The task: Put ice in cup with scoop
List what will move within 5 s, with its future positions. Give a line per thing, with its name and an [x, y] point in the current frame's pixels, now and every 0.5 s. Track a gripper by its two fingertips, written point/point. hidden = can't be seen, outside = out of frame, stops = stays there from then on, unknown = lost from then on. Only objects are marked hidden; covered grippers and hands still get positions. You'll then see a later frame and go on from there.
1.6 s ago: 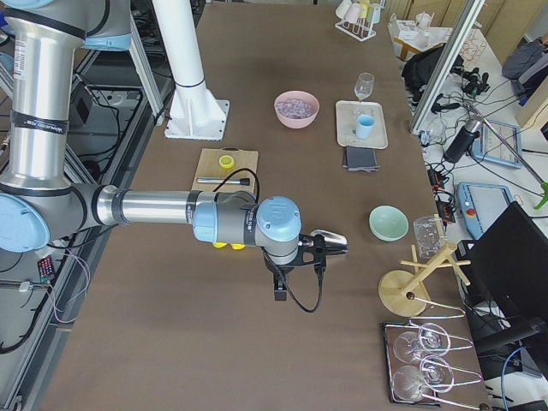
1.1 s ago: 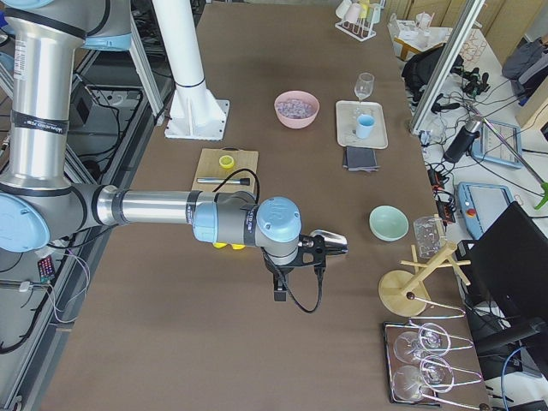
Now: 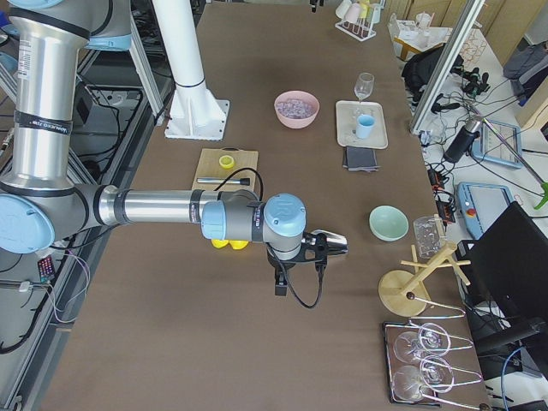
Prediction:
metal scoop: [319, 242] [319, 242] [319, 242] [319, 242] [319, 242] [319, 242] [319, 242] [319, 242] [319, 232] [321, 208] [321, 185]
robot's left gripper: [321, 10]/[314, 15] [319, 18]/[310, 23] [317, 36]/[305, 40] [314, 57]/[299, 58] [307, 73]/[290, 74] [297, 88]/[279, 89] [294, 96]/[276, 97] [295, 98]/[277, 99] [298, 96]/[280, 98] stops
robot's right gripper: [284, 257]/[282, 287] [296, 236]/[291, 262] [298, 225]/[294, 250] [295, 223]/[291, 246] [291, 228]/[289, 250] [290, 233]/[289, 254] [290, 233]/[289, 250] [289, 240]/[289, 246] [285, 235]/[285, 240] [282, 212]/[283, 217] [291, 195]/[293, 199]

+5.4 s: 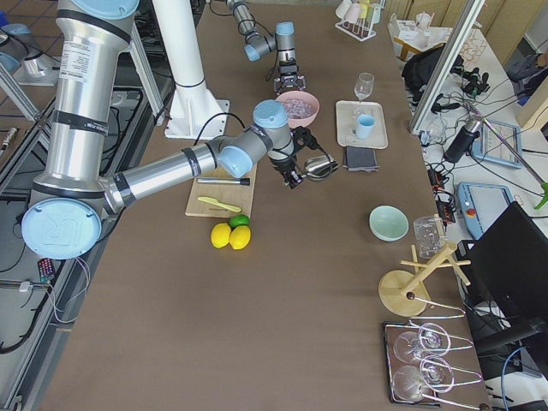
metal scoop: [318, 168] [310, 150] [303, 133] [297, 118] [297, 113] [296, 108] stops
robot's right gripper: [289, 182]/[293, 186] [291, 153]/[296, 155] [285, 132]/[290, 134] [283, 125]/[288, 126] [285, 116]/[290, 118] [283, 110]/[288, 111] [285, 107]/[290, 107] [288, 106]/[293, 106] [288, 105]/[293, 106] [292, 107]/[297, 108] [294, 113]/[298, 113]

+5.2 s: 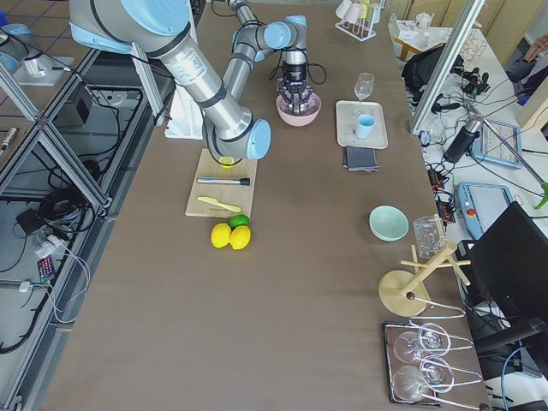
metal scoop: [297, 107] [297, 108] [298, 109] [298, 110] [297, 111] [296, 112] [300, 112] [304, 112] [310, 113] [326, 118] [342, 128]
robot's left gripper: [302, 100]/[285, 101] [303, 99]/[285, 100] [303, 99]/[285, 100] [303, 98]/[286, 100] [304, 98]/[286, 99] [304, 98]/[286, 99] [304, 98]/[286, 99] [304, 98]/[286, 99] [304, 98]/[286, 99] [305, 96]/[287, 97] [307, 90]/[290, 90]
robot's right gripper: [293, 114]/[298, 114] [295, 120]/[300, 120] [295, 126]/[300, 126] [293, 128]/[298, 128] [292, 128]/[297, 127] [291, 131]/[295, 131] [292, 130]/[296, 130] [293, 127]/[298, 128] [299, 128]/[303, 129] [309, 135]/[314, 138] [322, 141]/[326, 143]

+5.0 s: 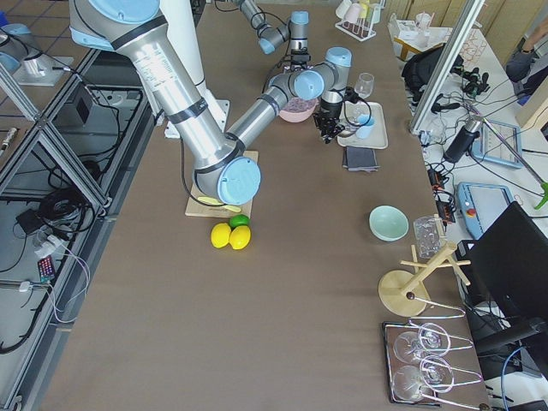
metal scoop: [342, 128] [347, 127] [352, 126] [354, 125] [354, 125] [354, 125] [343, 153] [331, 187] [322, 213] [319, 226] [317, 240]
robot's left gripper: [307, 89]/[290, 90] [311, 79]/[294, 79] [312, 67]/[296, 68] [314, 60]/[299, 61] [312, 55]/[299, 57] [323, 24]/[316, 29] [320, 2]/[317, 7] outside/[315, 3] stops
robot's right gripper: [322, 140]/[326, 143] [333, 134]/[337, 136] [338, 130]/[342, 132] [341, 128]/[345, 130] [342, 127]/[346, 129] [339, 128]/[344, 130] [320, 153]/[324, 156] [301, 187]/[302, 191] [281, 216]/[281, 221] [282, 231]/[282, 237] [281, 238]/[280, 244]

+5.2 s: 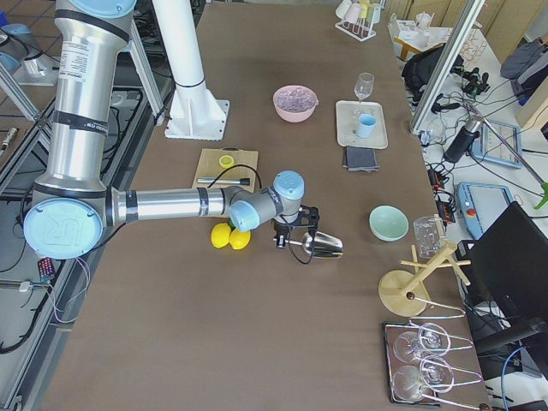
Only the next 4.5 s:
robot's right gripper: [280, 240]/[280, 245] [280, 241]/[279, 247] [281, 237]/[280, 249] [282, 229]/[280, 246] [283, 221]/[282, 243] [283, 231]/[284, 257] [276, 248]/[280, 276] [270, 257]/[274, 287] stops

